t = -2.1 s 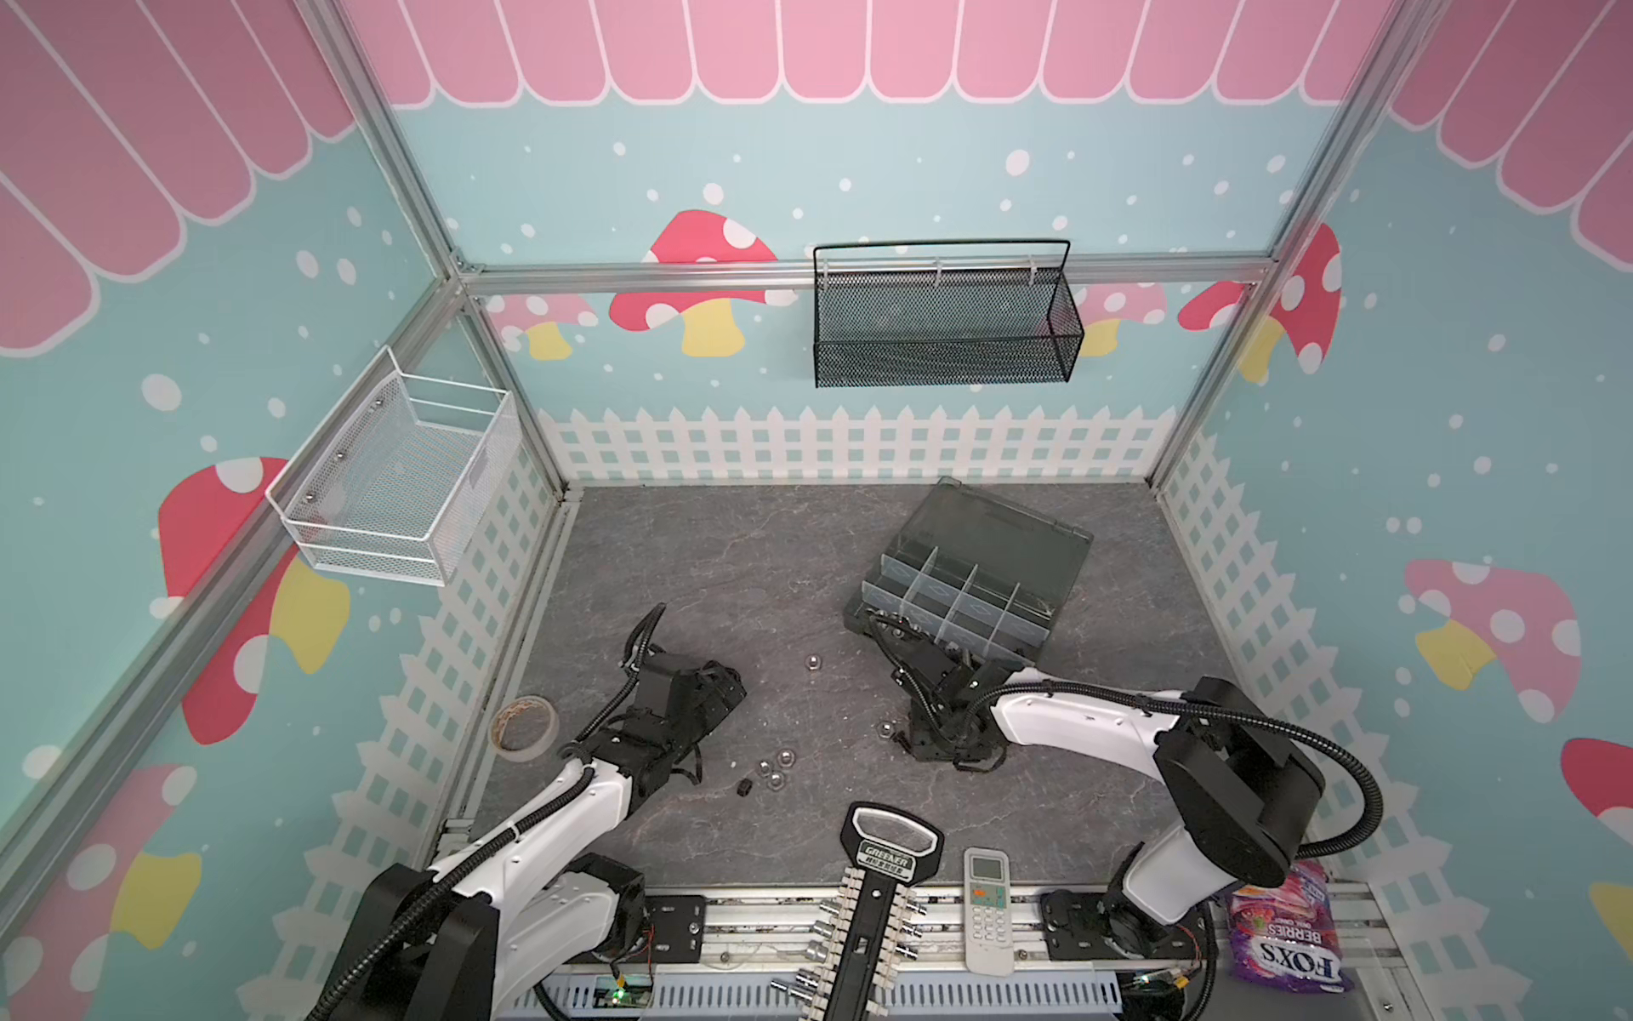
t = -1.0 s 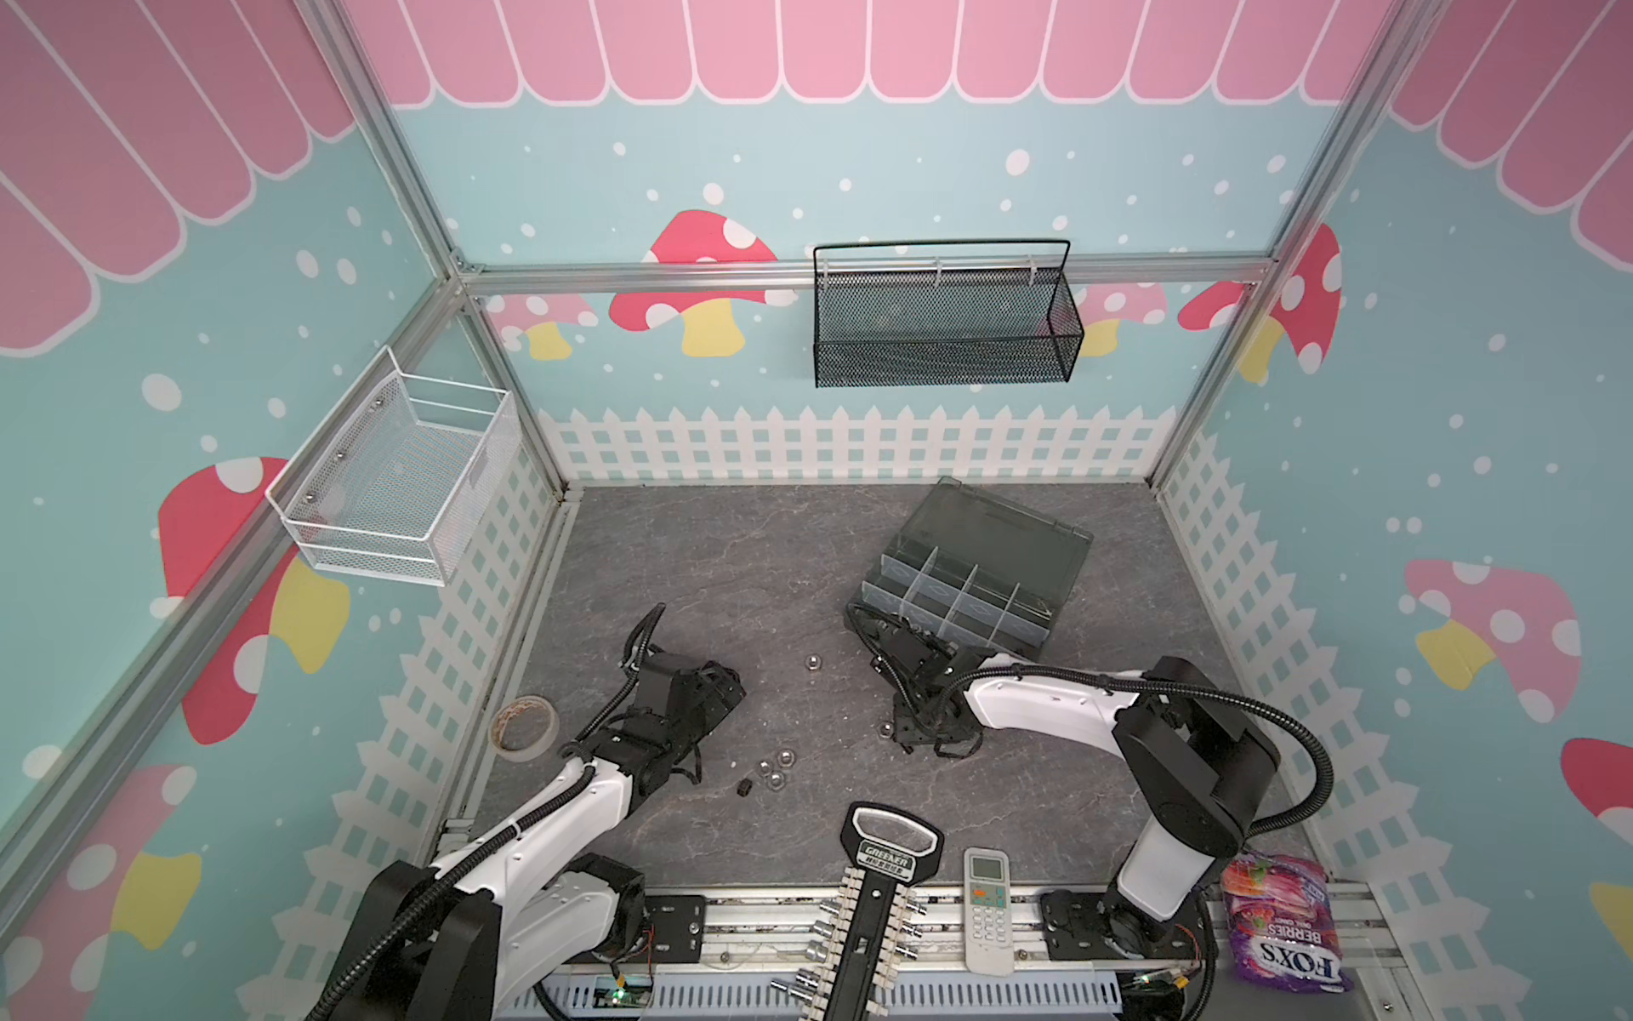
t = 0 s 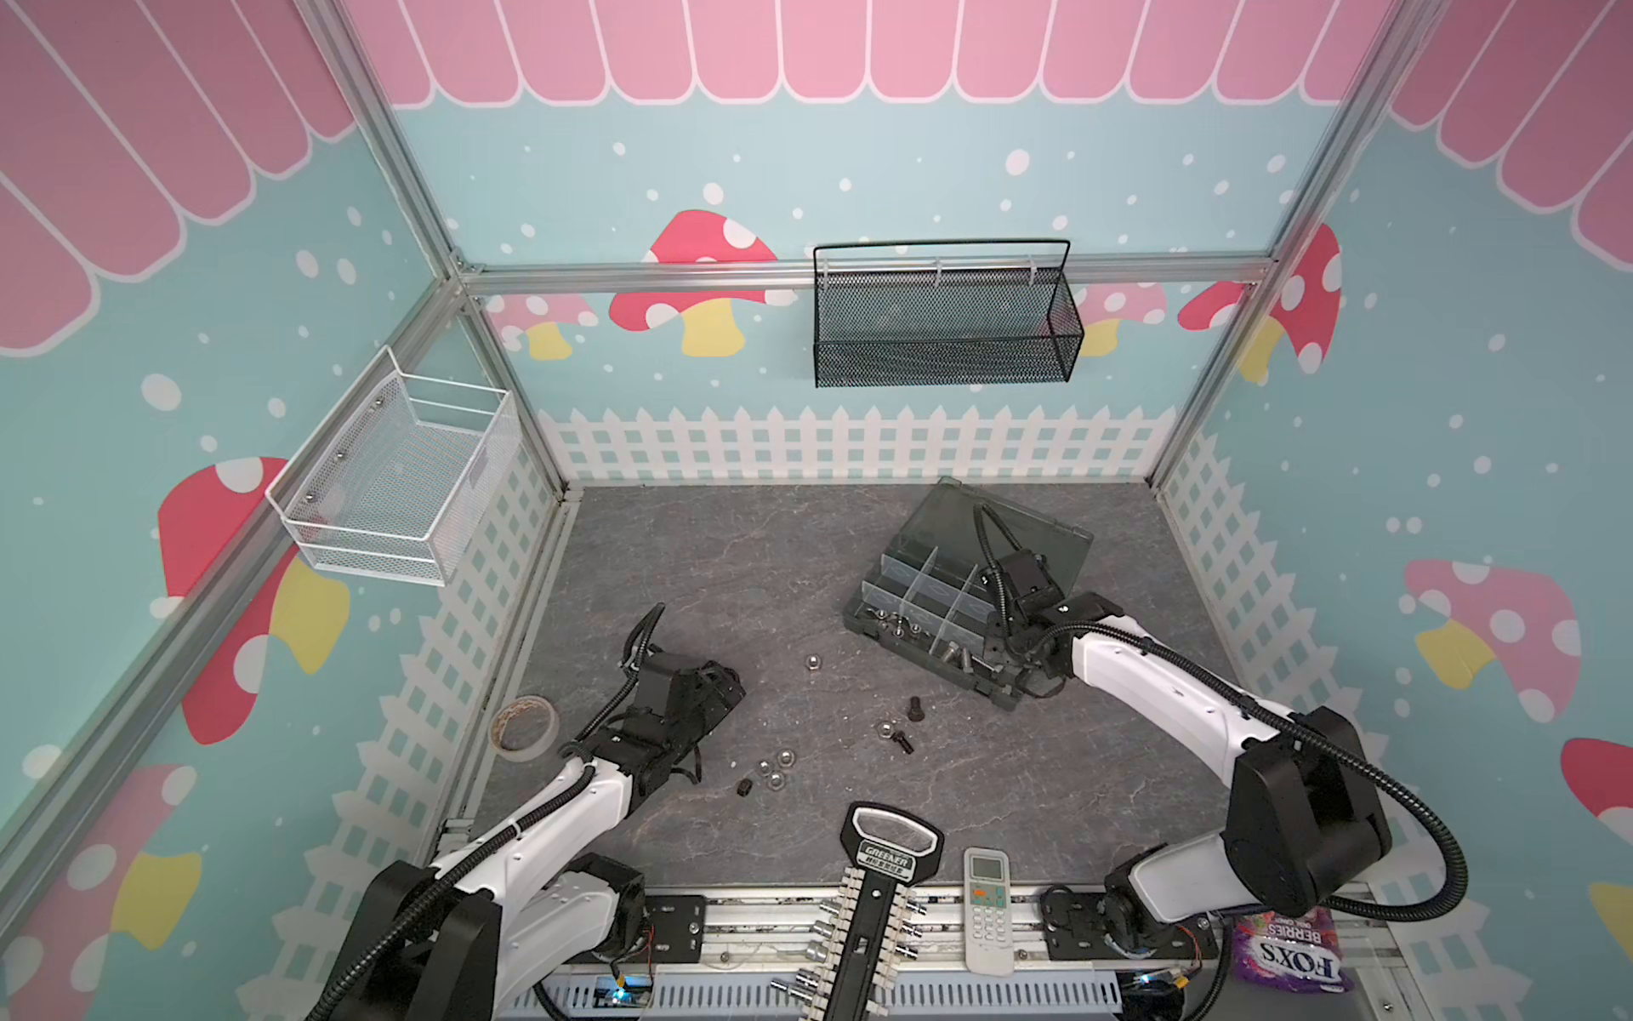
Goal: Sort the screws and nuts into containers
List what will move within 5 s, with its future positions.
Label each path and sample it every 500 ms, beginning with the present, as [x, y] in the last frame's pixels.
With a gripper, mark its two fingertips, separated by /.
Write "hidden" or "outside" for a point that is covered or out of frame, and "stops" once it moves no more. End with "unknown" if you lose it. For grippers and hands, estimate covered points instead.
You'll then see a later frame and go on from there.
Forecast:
robot's right gripper: [1002, 642]/[1025, 646] [1017, 623]/[1038, 626] [1003, 621]/[1041, 626] [941, 642]/[976, 640] [903, 711]/[936, 706] [902, 719]/[927, 715] [908, 717]/[922, 714] [912, 686]/[927, 684] [995, 637]/[1010, 639] [1010, 640]/[1025, 642] [1005, 632]/[1031, 634]

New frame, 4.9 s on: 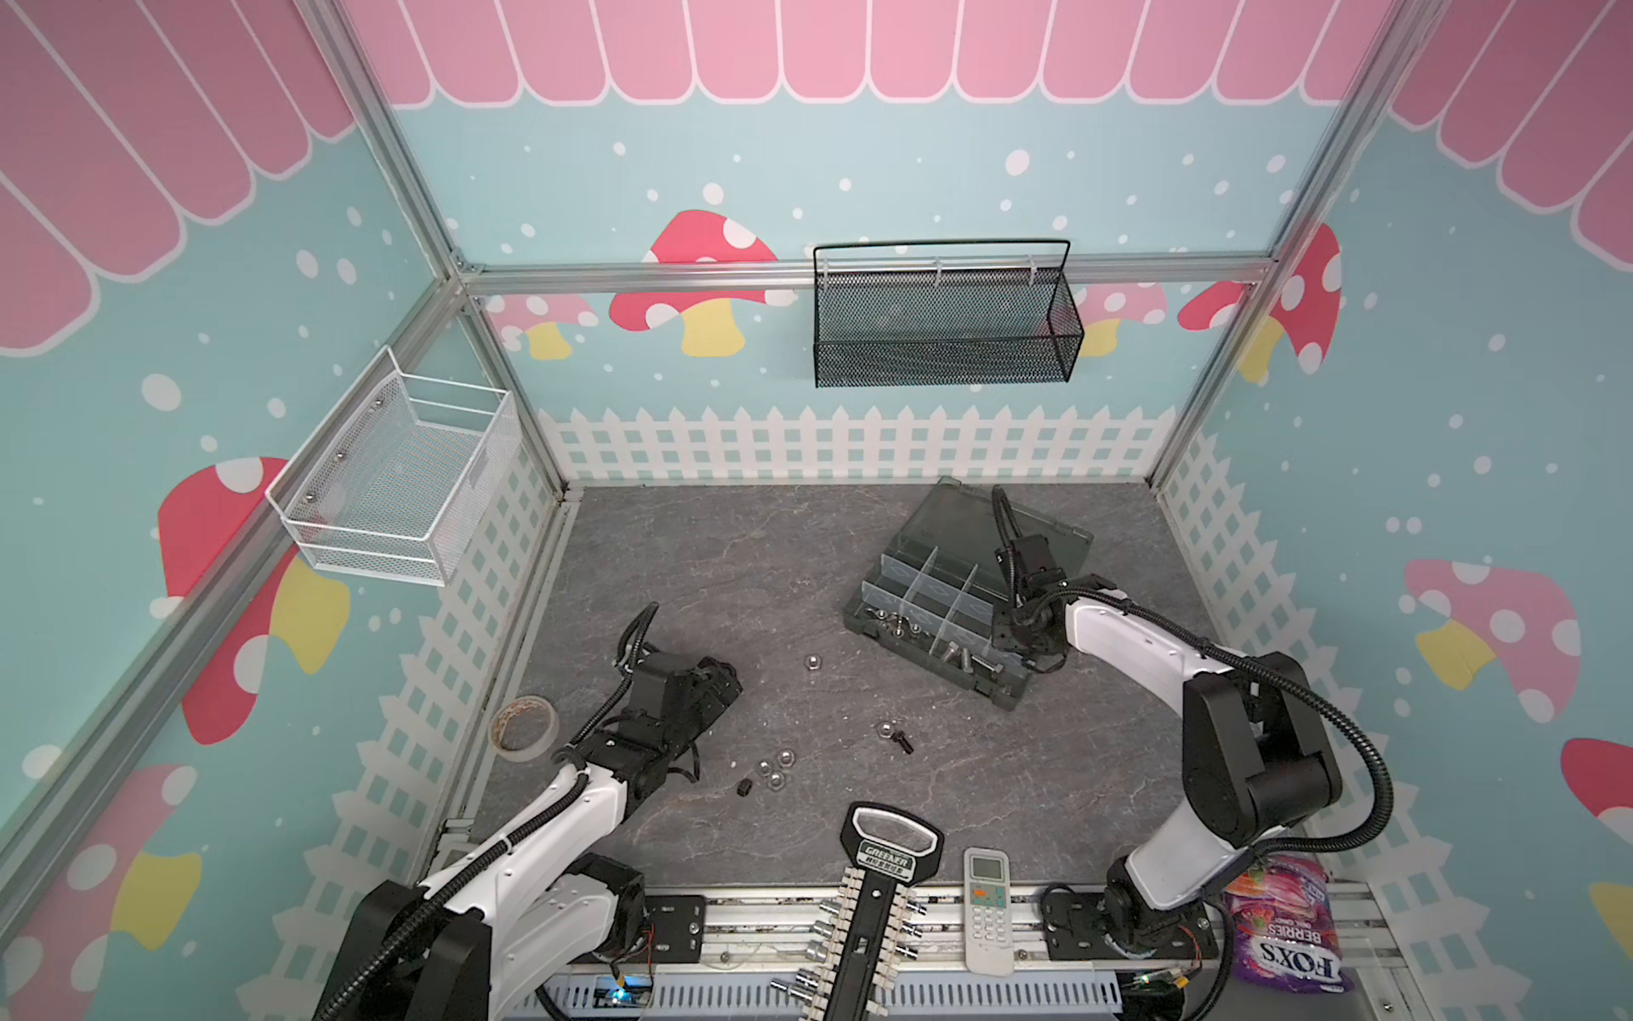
robot's right gripper: [1007, 634]/[1030, 636] [999, 621]/[1029, 624] [968, 629]/[1001, 629] [922, 698]/[951, 692] [901, 745]/[919, 737] [905, 753]/[919, 748] [904, 744]/[912, 741] [905, 742]/[910, 740] [898, 700]/[904, 698] [986, 622]/[992, 623] [1018, 628]/[1023, 629]

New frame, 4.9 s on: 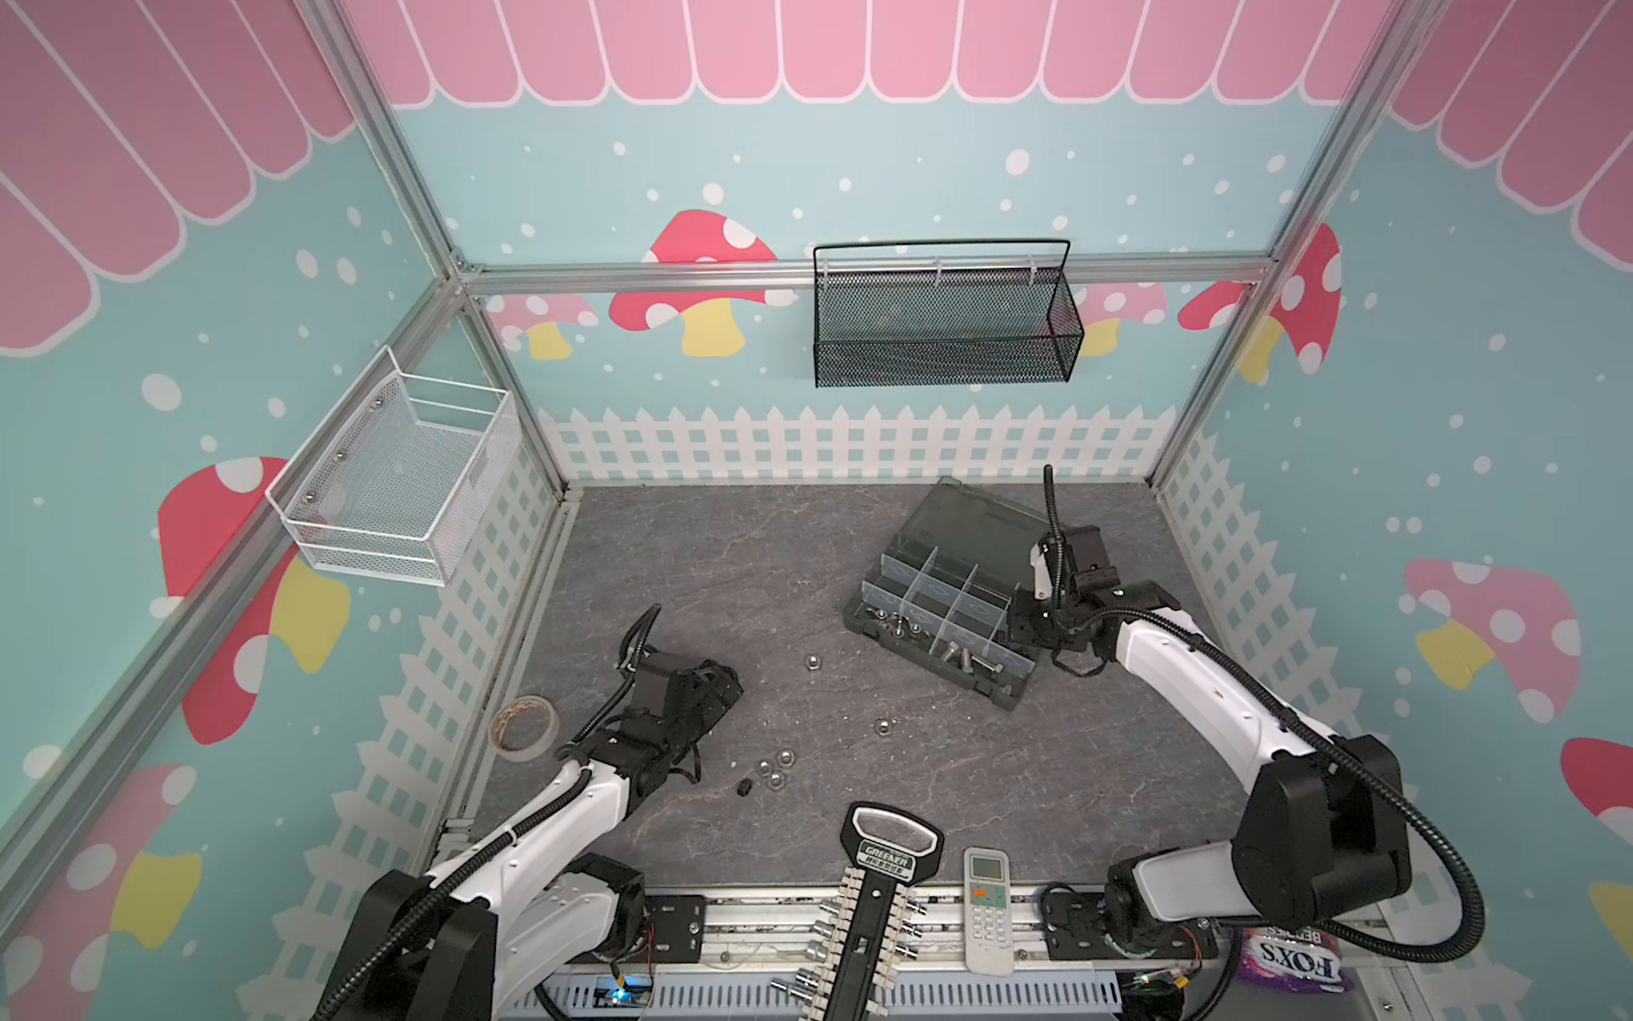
robot's left gripper: [691, 719]/[733, 674] [689, 719]/[731, 674] [685, 721]/[726, 676] [663, 728]/[704, 681] [634, 750]/[676, 706] [642, 698]/[684, 671] [673, 682]/[707, 667] [693, 670]/[723, 662] stops
robot's right gripper: [1014, 624]/[1020, 625] [1021, 640]/[1026, 641] [1016, 642]/[1031, 645] [1015, 627]/[1045, 632] [1014, 624]/[1072, 638] [1024, 622]/[1085, 638] stops

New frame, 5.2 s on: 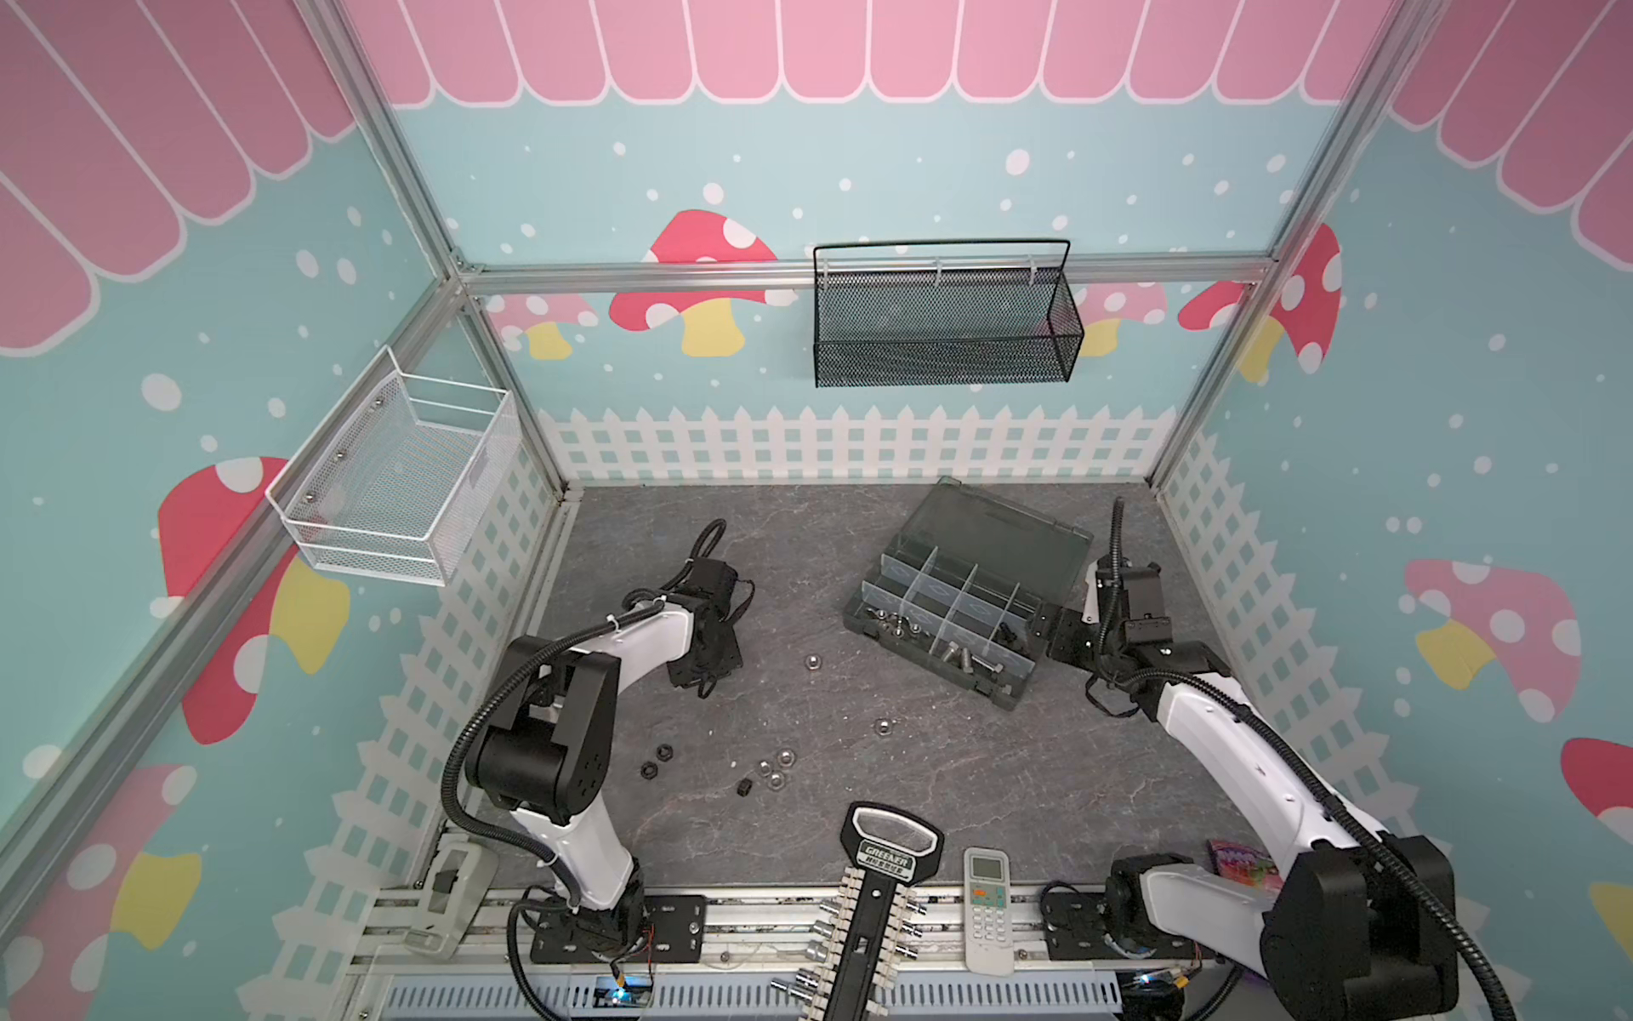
robot's left gripper: [708, 672]/[718, 669] [790, 634]/[800, 633] [899, 585]/[909, 584] [932, 584]/[941, 583] [927, 587]/[952, 586] [830, 612]/[865, 609] [662, 739]/[694, 718] [641, 758]/[667, 738] [650, 746]/[673, 728] [655, 751]/[676, 735] [654, 758]/[671, 745]

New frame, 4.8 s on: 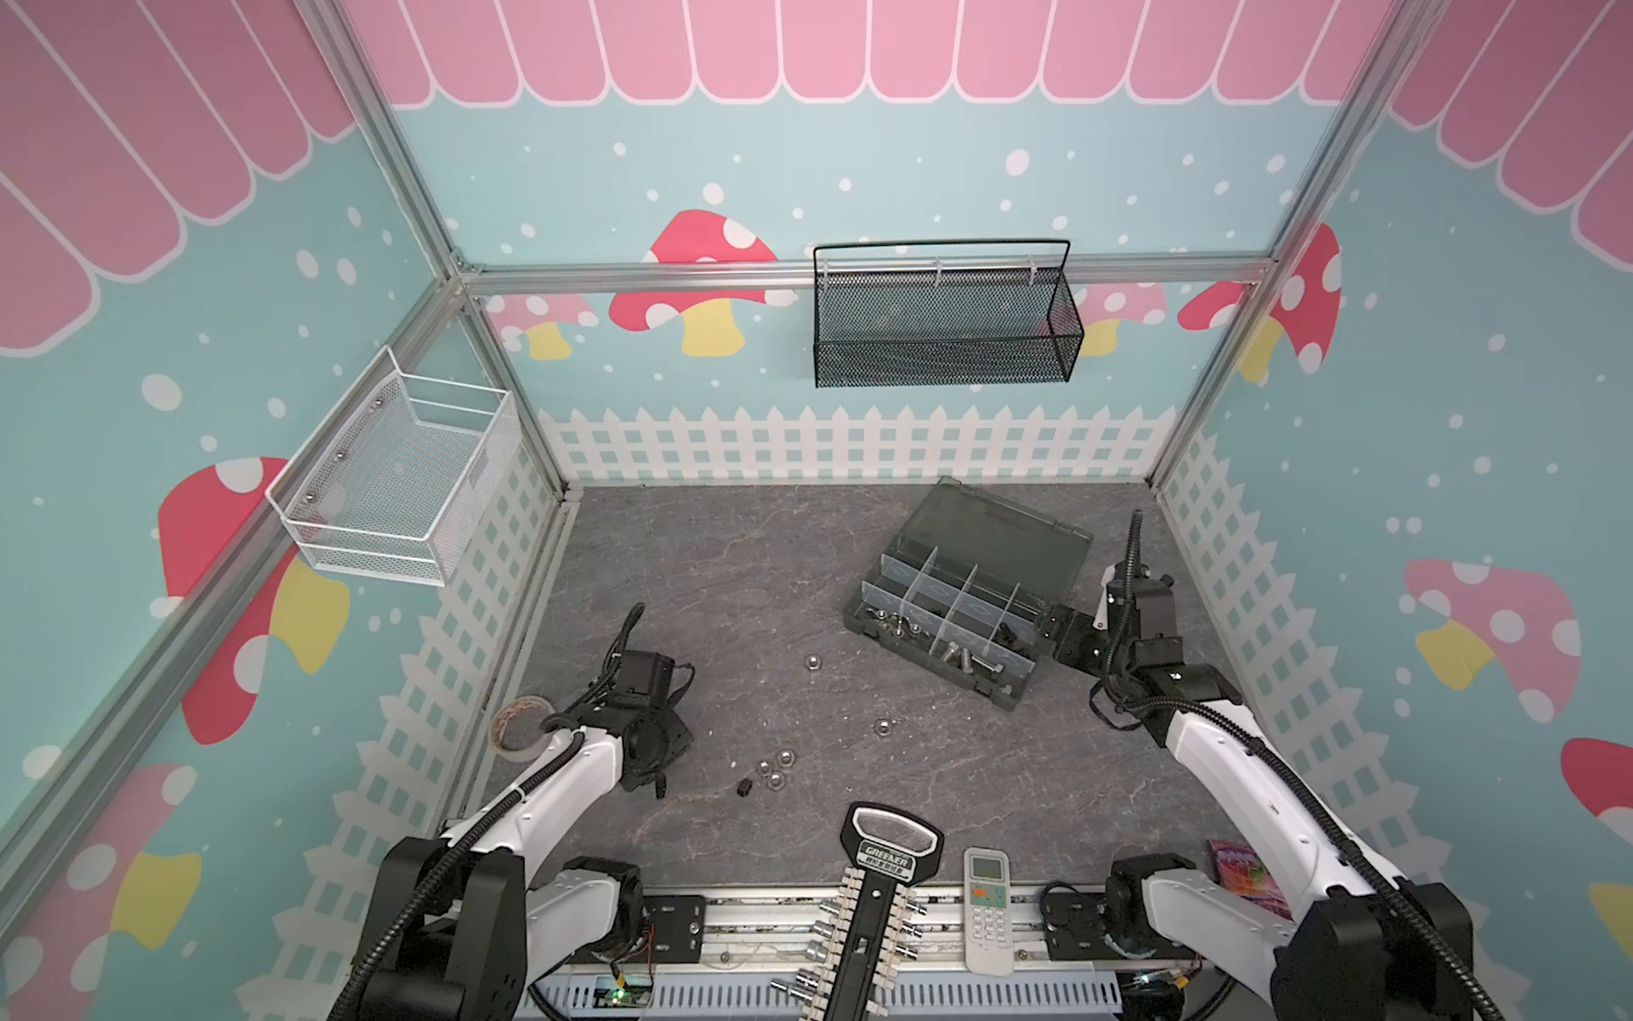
robot's left gripper: [653, 758]/[672, 743] [654, 758]/[671, 745] [658, 757]/[672, 747] [678, 749]/[689, 742] [796, 628]/[807, 624] [919, 586]/[929, 584] [928, 592]/[951, 588] [904, 589]/[929, 585] [765, 670]/[798, 657] [658, 755]/[695, 723] [635, 782]/[664, 753]

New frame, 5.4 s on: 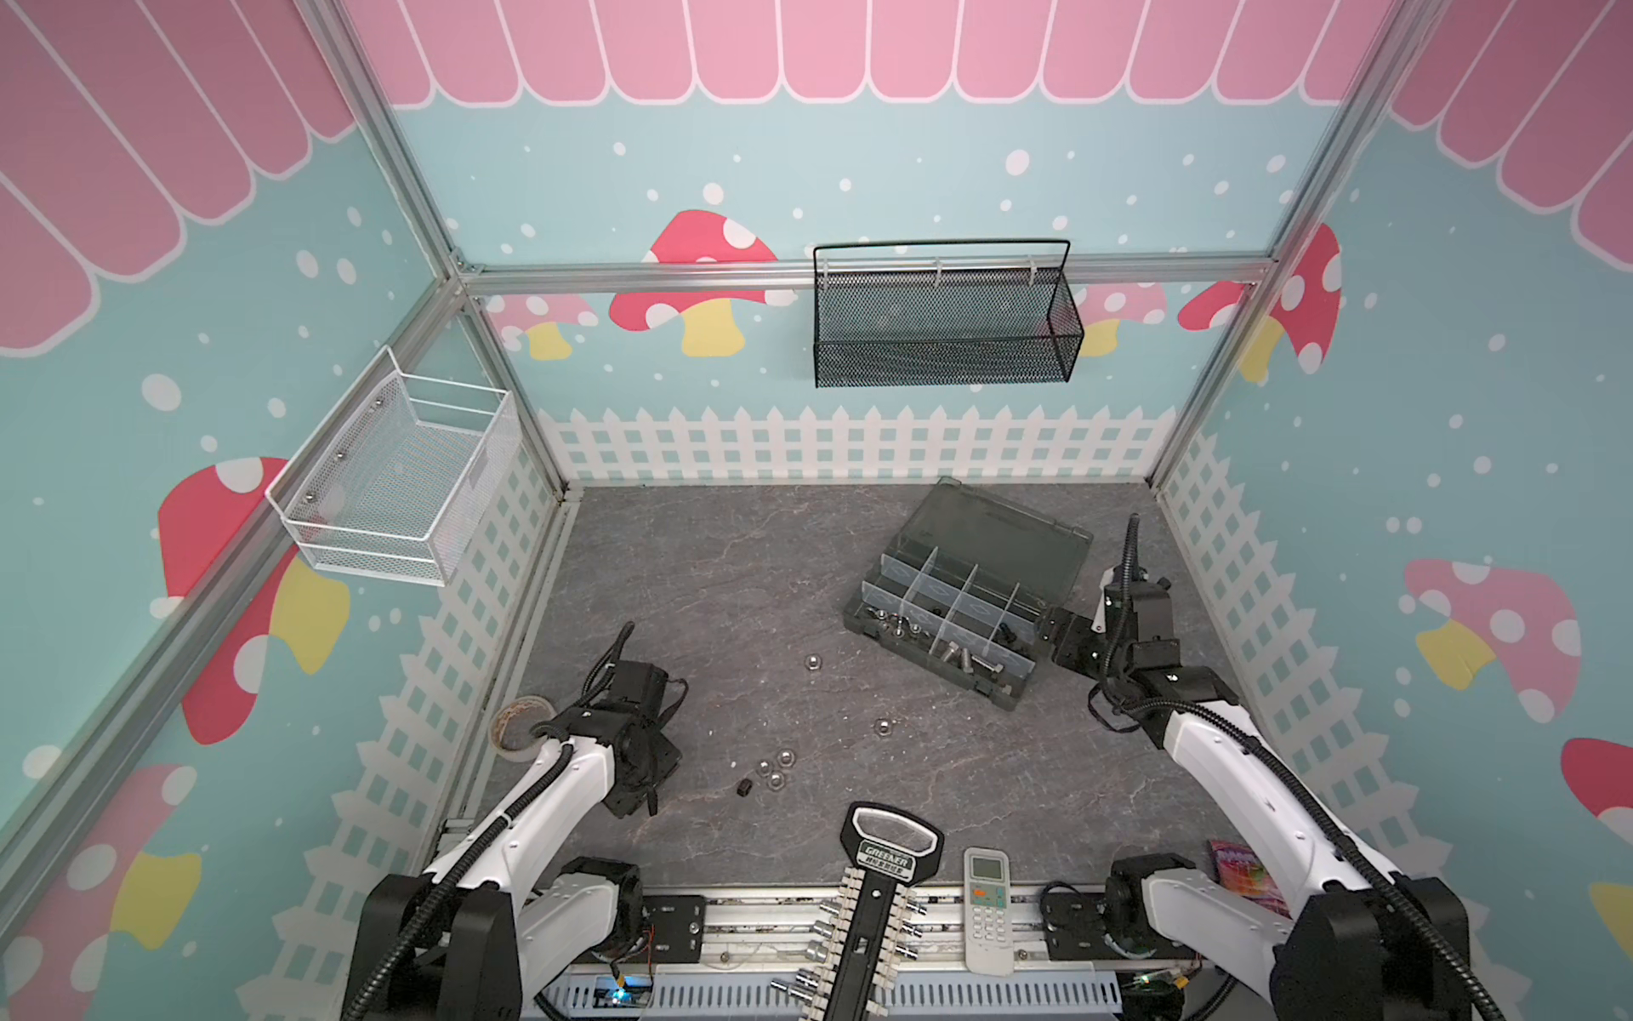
robot's left gripper: [636, 792]/[658, 771] [634, 791]/[655, 770] [636, 779]/[654, 760] [638, 778]/[654, 760] [640, 776]/[653, 762] [645, 772]/[654, 762] [684, 756]/[695, 746] [711, 743]/[728, 734] [714, 746]/[733, 736] [715, 746]/[729, 738] [746, 714]/[759, 708]

